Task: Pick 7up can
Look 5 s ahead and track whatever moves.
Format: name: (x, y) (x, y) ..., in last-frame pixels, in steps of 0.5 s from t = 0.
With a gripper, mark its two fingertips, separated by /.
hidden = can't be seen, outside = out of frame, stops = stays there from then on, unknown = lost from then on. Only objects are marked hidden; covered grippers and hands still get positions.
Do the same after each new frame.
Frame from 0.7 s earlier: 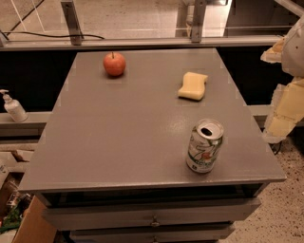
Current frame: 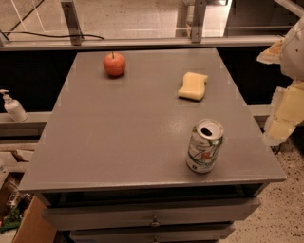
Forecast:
7up can: (205, 146) (205, 146) (205, 146) (205, 146) (205, 146) (205, 146) (202, 142) (200, 138) (202, 132) (202, 118) (199, 93)
robot gripper: (258, 59)/(272, 142) (238, 71)/(259, 155) (217, 82)/(243, 165) (207, 88)/(233, 164) (201, 93)/(226, 165) (197, 97)/(221, 167) (194, 109)/(212, 160) (192, 119)/(204, 151) (194, 113)/(205, 144) (194, 100)/(204, 129) (192, 77)/(201, 103)

